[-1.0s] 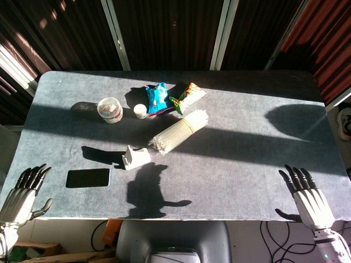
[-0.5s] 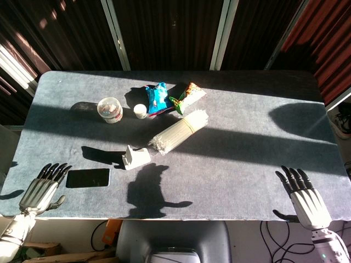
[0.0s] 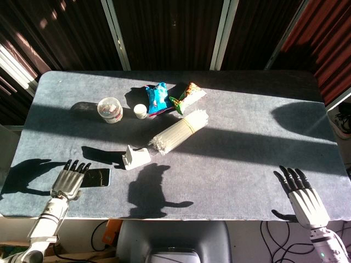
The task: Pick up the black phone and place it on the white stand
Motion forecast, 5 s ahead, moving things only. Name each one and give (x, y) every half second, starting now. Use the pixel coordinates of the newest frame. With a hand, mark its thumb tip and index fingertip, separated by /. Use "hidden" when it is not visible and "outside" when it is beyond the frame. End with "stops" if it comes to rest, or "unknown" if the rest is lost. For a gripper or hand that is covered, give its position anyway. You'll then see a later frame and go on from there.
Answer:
black phone: (88, 178) (88, 178) (88, 179) (88, 178) (89, 176) (90, 170) (94, 157) (103, 149) (114, 149) (120, 151) (123, 152)
left robot hand: (81, 191)/(90, 163) (94, 191)/(104, 163) (96, 188)/(104, 165) (96, 187)/(103, 166) (97, 186)/(104, 165) (97, 179)/(101, 158) (100, 164)/(96, 144) (108, 156)/(99, 136) (119, 157)/(109, 136) (124, 158)/(115, 138) (127, 159)/(118, 139)

